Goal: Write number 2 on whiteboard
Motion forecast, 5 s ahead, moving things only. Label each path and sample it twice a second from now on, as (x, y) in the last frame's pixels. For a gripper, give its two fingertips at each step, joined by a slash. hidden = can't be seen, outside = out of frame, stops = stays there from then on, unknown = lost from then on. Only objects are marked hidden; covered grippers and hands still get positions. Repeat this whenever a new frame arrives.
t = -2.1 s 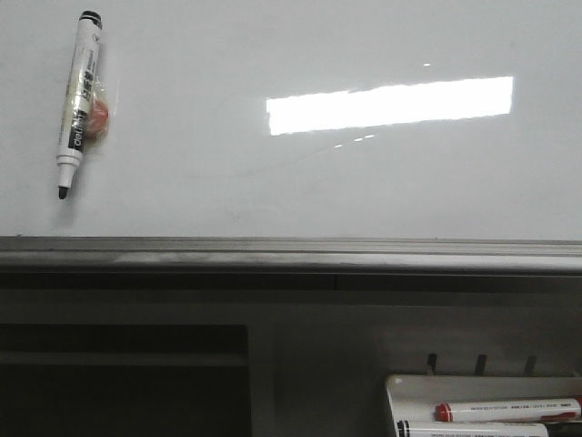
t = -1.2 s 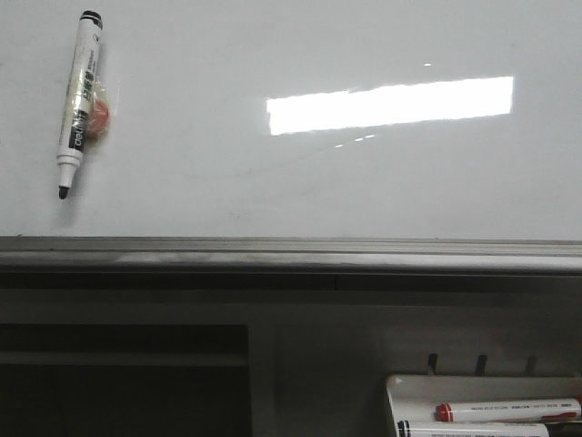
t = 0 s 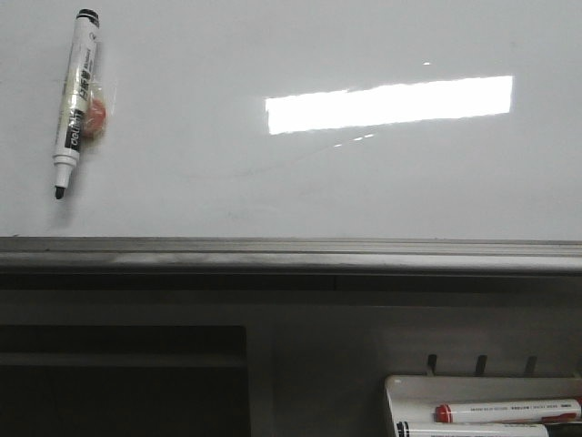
black whiteboard marker with taped red magnet: (80, 104) (80, 104) (80, 104) (80, 104) (80, 104) (82, 104) (112, 86) (227, 101) (232, 109) (237, 116) (243, 110)
left gripper: outside outside outside (29, 106)/(0, 86) (81, 138)/(40, 116) (108, 145)/(71, 121) (116, 143)/(91, 128) (176, 189)/(156, 149) (153, 152)/(130, 122) (131, 114)/(104, 95) (113, 84)/(84, 73)
right gripper: outside outside outside outside outside outside outside (577, 32)/(580, 41) (457, 57)/(467, 63) (337, 81)/(351, 85) (246, 89)/(262, 90)

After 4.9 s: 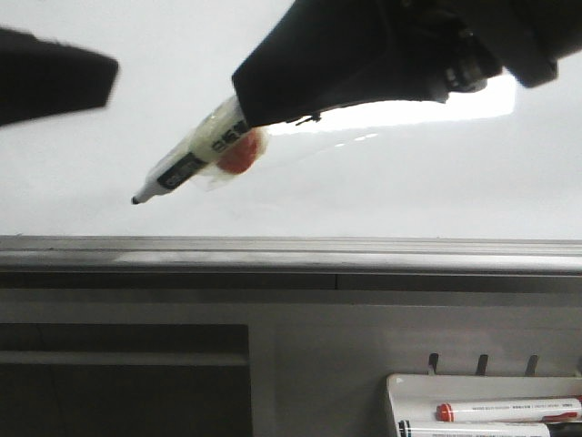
black whiteboard marker with taped red magnet: (241, 122) (253, 60) (269, 38) (240, 38) (236, 68) (238, 106) (273, 141) (386, 141) (260, 101) (186, 69) (149, 44)
left gripper: (113, 84)/(84, 73) outside outside outside outside outside outside outside (73, 41)/(41, 23) (102, 113)/(72, 67) (125, 170)/(97, 108)
right gripper: (242, 101)/(259, 102) (260, 39)/(274, 41) (279, 15)/(292, 18) (246, 15)/(260, 18) (241, 50)/(246, 32) (243, 94)/(237, 48) (284, 133)/(284, 64) (406, 132)/(420, 126) (272, 84)/(290, 78) (195, 46)/(217, 40) (171, 27)/(195, 20)

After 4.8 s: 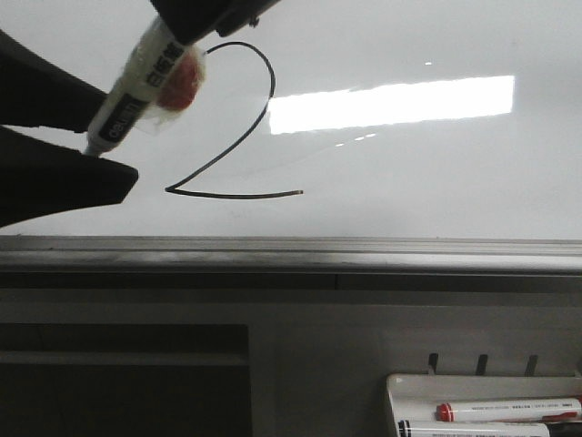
black whiteboard marker with taped red magnet: (162, 52) (131, 32) (100, 11) (67, 63) (60, 71) (60, 63) stops
left gripper: (131, 186)/(103, 112) (117, 148)/(88, 102) (103, 110)/(74, 91) (84, 143)/(58, 85) (89, 145)/(52, 111) (100, 135)/(48, 145) (87, 111)/(24, 138) outside outside outside outside

